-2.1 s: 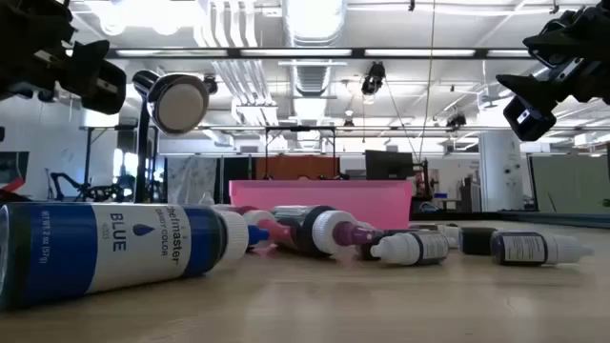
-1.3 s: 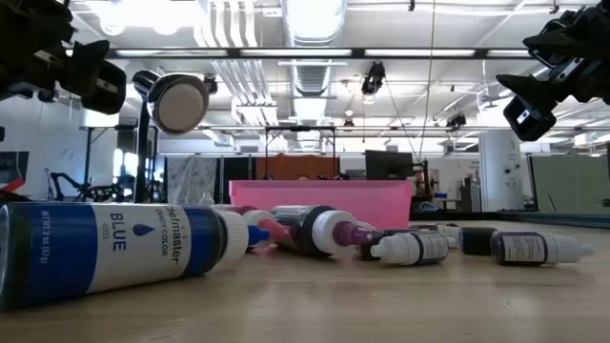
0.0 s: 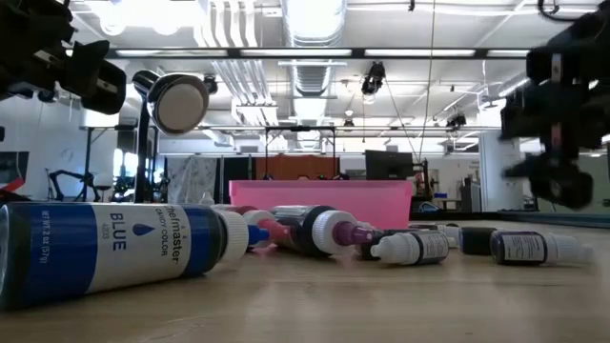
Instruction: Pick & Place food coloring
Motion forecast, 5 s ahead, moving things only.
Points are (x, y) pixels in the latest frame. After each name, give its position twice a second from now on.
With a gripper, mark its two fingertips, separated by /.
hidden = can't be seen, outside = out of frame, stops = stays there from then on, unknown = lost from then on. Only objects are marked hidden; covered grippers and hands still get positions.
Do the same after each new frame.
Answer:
small magenta-label dropper bottle: (456, 235) (456, 235) (456, 235) (456, 235) (456, 235) (459, 235) (462, 235) (469, 235) (496, 235) (525, 234) (523, 234)
robot's right gripper: (501, 150)/(506, 182) (460, 209)/(476, 223) (440, 208)/(472, 220) (416, 235)/(453, 240) (432, 234)/(457, 237) (433, 229)/(465, 233) (452, 230)/(495, 234) (461, 246)/(495, 247) (479, 245)/(485, 246) (463, 201)/(478, 205) (535, 207)/(485, 205)

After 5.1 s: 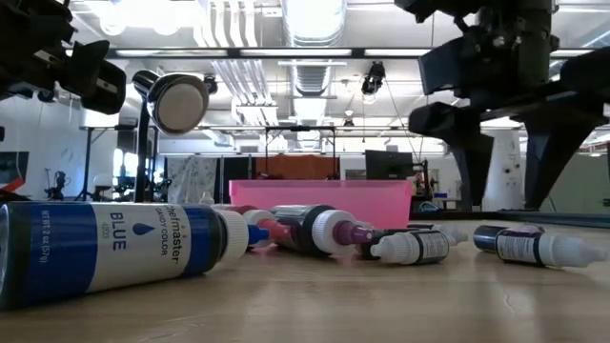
robot's left gripper: (101, 59)/(73, 43) (101, 59)/(73, 43) (101, 59)/(73, 43) (101, 59)/(73, 43) (101, 59)/(73, 43) (101, 59)/(73, 43) (102, 60)/(75, 44) (131, 0)/outside (153, 39)/(148, 20) (169, 36)/(167, 15) (183, 88)/(186, 71)
robot's right gripper: (532, 208)/(479, 205) (560, 228)/(497, 226) (538, 242)/(501, 238) (529, 245)/(512, 243) (384, 147)/(387, 148) (351, 121)/(364, 131) (361, 114)/(374, 129) (387, 125)/(401, 141) (384, 122)/(400, 140) (386, 122)/(401, 140) (392, 131)/(407, 147)

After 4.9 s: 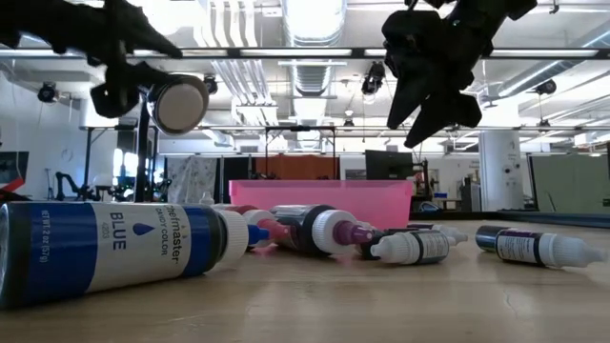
small white-tipped dropper bottle: (207, 214) (207, 214) (207, 214) (207, 214) (207, 214) (207, 212) (210, 202) hidden hidden hidden hidden
robot's left gripper: (182, 79)/(185, 61) (193, 106)/(188, 99) (200, 168)/(189, 166) (201, 194)/(191, 193) (212, 205)/(200, 206) (216, 212)/(207, 214) (213, 213)/(211, 213) (245, 139)/(245, 139) (266, 153)/(268, 154) (258, 146)/(260, 146) (217, 139)/(214, 138)
robot's right gripper: (391, 130)/(406, 146) (429, 144)/(440, 157) (431, 148)/(443, 159) (427, 148)/(439, 158) (426, 147)/(438, 158) (426, 148)/(439, 158) (422, 148)/(435, 157) (415, 152)/(429, 162) (423, 166)/(435, 178) (495, 160)/(487, 178) (493, 185)/(488, 203)

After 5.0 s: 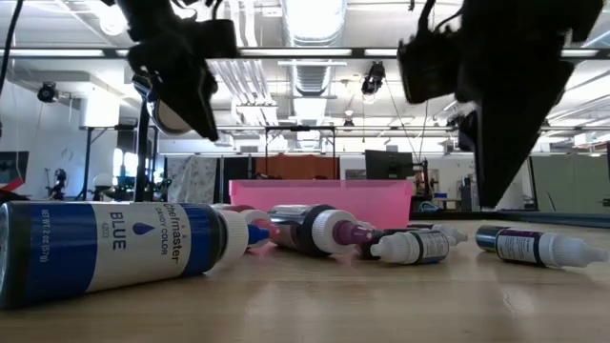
small purple-label dropper bottle: (549, 249) (549, 249) (550, 249) (548, 250) (535, 249) stops
small dark dropper bottle: (507, 240) (507, 240) (507, 240) (508, 240) (509, 237) (512, 232) (523, 232) (518, 232) (519, 232) (521, 232) (504, 215)
robot's left gripper: (213, 138)/(210, 138) (168, 152)/(166, 149) (156, 163)/(157, 159) (158, 161)/(159, 158) (156, 166)/(156, 163) (157, 168)/(158, 164) (162, 165)/(163, 161) (164, 163)/(167, 158) stops
robot's right gripper: (492, 189)/(488, 206) (513, 206)/(534, 217) (505, 204)/(551, 218) (517, 243)/(559, 245) (543, 258)/(561, 257) (538, 242)/(538, 242) (492, 126)/(500, 135) (563, 174)/(522, 178) (538, 220)/(487, 213) (546, 241)/(505, 236) (532, 244)/(519, 242)

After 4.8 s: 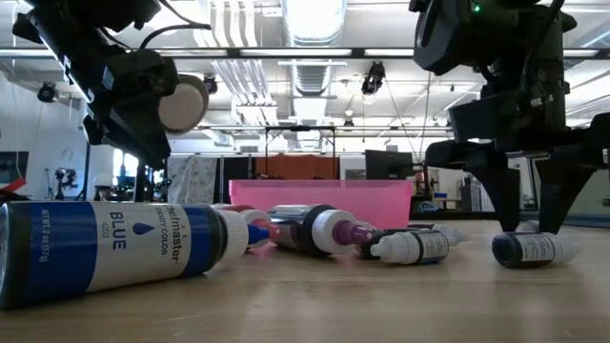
small purple-label dropper bottle: (535, 249) (535, 249) (535, 249) (535, 249) (535, 249) (533, 249) (527, 250) (520, 250) (518, 250) stops
small dark dropper bottle: (526, 232) (478, 197) hidden hidden hidden hidden hidden hidden hidden hidden hidden
robot's right gripper: (544, 245)/(517, 242) (460, 197)/(455, 197) (360, 142)/(366, 147) (446, 152)/(429, 163) (605, 188)/(521, 198) (591, 254)/(520, 246) (548, 248)/(510, 242) (551, 265)/(514, 257) (550, 261)/(513, 253) (548, 260)/(509, 252) (497, 244)/(488, 241)

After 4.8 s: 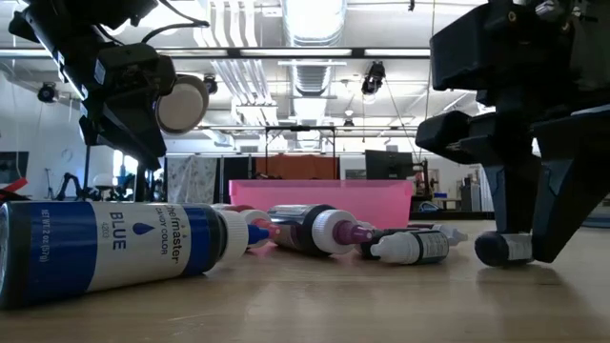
small white-capped dropper bottle: (433, 234) (427, 234) (421, 233) (421, 232) (423, 232) (422, 232) (420, 233) (425, 233) (430, 224) hidden hidden
robot's right gripper: (536, 257)/(519, 254) (405, 143)/(408, 143) (337, 120)/(351, 130) (439, 161)/(431, 169) (442, 217)/(434, 217) (437, 223)/(427, 224) (416, 215)/(433, 226) (419, 239)/(445, 245) (443, 239)/(448, 240) (360, 150)/(367, 153) (356, 146)/(371, 154)

